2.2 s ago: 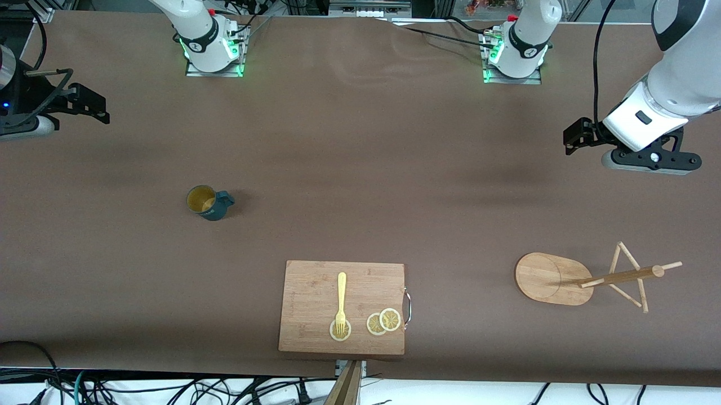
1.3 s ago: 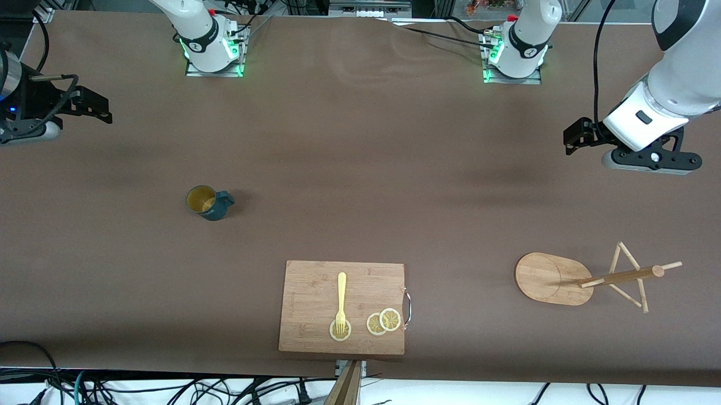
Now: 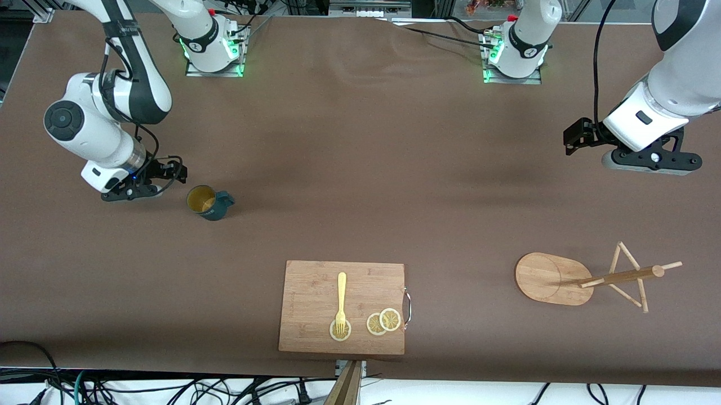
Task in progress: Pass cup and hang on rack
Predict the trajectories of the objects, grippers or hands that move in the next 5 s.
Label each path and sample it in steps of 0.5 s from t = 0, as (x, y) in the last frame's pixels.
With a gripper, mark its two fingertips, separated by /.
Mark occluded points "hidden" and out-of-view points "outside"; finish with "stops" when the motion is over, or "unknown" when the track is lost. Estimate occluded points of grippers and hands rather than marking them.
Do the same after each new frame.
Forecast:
teal mug with yellow interior: (210, 202) (210, 202) (210, 202) (215, 201) (255, 200) (307, 200) (395, 178) (419, 171) stops
robot's left gripper: (569, 150)/(614, 155) (566, 150)/(611, 155) (562, 149)/(607, 155) (562, 149)/(607, 154) (556, 147)/(601, 153) (549, 150)/(594, 156) (543, 158)/(585, 167) (542, 159)/(575, 177) (526, 168)/(540, 196) (516, 151)/(525, 183) (488, 157)/(490, 189)
robot's right gripper: (150, 185)/(182, 181) (163, 199)/(191, 196) (180, 198)/(198, 197) (191, 198)/(193, 198) (215, 199)/(216, 199) (289, 195)/(291, 196) (378, 171)/(379, 172) (403, 162)/(404, 163) (406, 166)/(407, 166) (402, 167)/(412, 172) (385, 167)/(413, 182)

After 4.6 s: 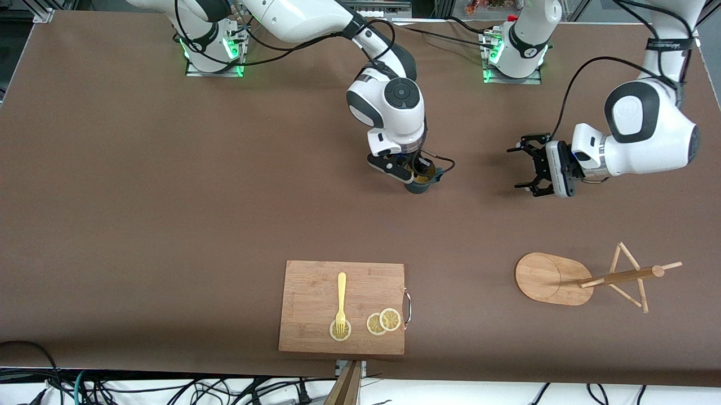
teal mug with yellow interior: (421, 175) (421, 175) (421, 175) (421, 175) (418, 175) (429, 178) (460, 183) (510, 186) (555, 187) (587, 195) (602, 207)
robot's left gripper: (507, 152)/(514, 185) (483, 159)/(485, 190) (451, 160)/(453, 189) (433, 162)/(436, 187) (430, 171)/(430, 178) (435, 174)/(436, 181) (477, 178)/(477, 186) (521, 183)/(521, 189) (571, 176)/(570, 182) (616, 191)/(612, 194) (618, 203)/(614, 202)
robot's right gripper: (400, 167)/(415, 175) (368, 171)/(398, 186) (272, 181)/(306, 198) (165, 153)/(204, 162) (91, 121)/(131, 124) (74, 125)/(117, 125) (70, 127)/(114, 127) (67, 128)/(110, 127) (60, 136)/(105, 135) stops

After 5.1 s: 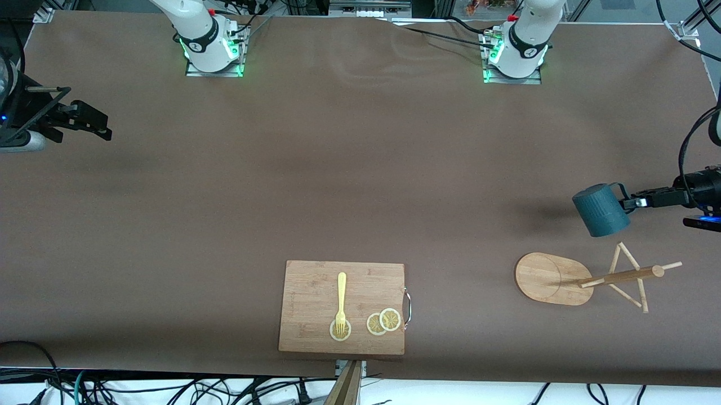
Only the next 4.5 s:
teal mug with yellow interior: (603, 209) (613, 220) (606, 201) (613, 213) (626, 235) (628, 242) (616, 248) stops
robot's left gripper: (622, 205)/(617, 204) (636, 217)/(633, 216) (626, 199)/(622, 198) (631, 210)/(627, 210) (647, 230)/(642, 229) (649, 237)/(645, 236) (663, 231)/(650, 227) (655, 204)/(678, 205) (597, 188)/(640, 195) (565, 174)/(611, 183)

